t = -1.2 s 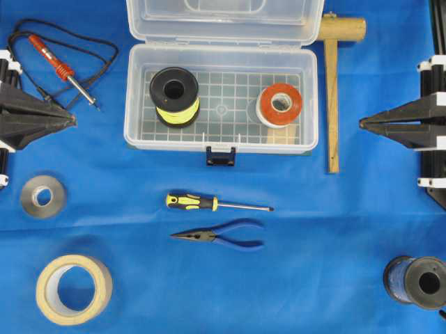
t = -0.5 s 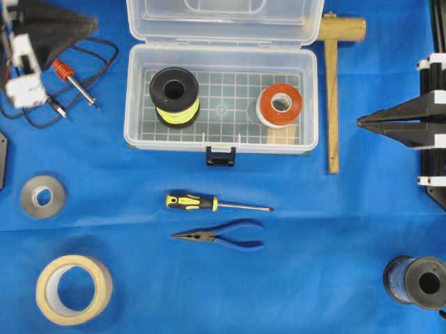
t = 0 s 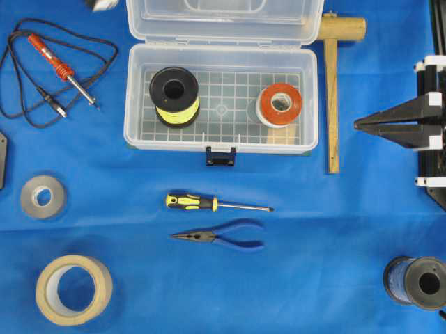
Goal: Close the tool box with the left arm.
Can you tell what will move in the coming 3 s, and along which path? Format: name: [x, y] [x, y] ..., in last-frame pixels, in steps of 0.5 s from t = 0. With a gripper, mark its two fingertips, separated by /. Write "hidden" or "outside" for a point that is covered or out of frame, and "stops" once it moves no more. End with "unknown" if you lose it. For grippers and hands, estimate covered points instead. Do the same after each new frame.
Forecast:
clear plastic tool box with hinged lid: [222, 77] [222, 77] [222, 77] [224, 77] [225, 78] [223, 89] [222, 91]
robot's left gripper: outside outside outside outside/[205, 0] [178, 41]/[186, 95] [158, 124]/[155, 182] [93, 96]/[84, 162]

